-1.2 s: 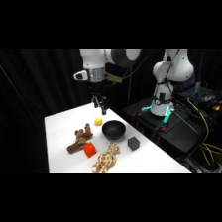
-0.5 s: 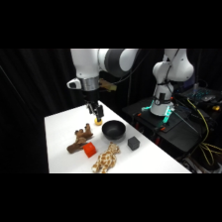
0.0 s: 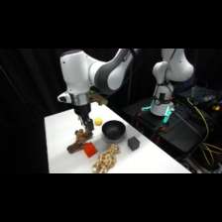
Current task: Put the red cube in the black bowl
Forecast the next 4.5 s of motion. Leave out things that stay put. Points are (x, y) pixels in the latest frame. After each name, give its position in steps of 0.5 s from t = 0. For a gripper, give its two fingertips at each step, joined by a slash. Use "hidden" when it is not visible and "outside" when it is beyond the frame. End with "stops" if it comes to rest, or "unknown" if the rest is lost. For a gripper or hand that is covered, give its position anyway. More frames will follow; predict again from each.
red cube: (89, 149) (89, 149) (89, 149) (89, 149) (89, 149) (88, 144) (86, 138) (88, 132) (98, 127) (107, 122)
robot gripper: (91, 134)/(83, 125) (92, 144)/(85, 135) (94, 150)/(87, 141) (92, 153)/(87, 144) (92, 154)/(87, 146) (90, 148)/(86, 141) (89, 142)/(84, 135) (90, 136)/(87, 129) (99, 130)/(96, 125) (108, 124)/(104, 120)

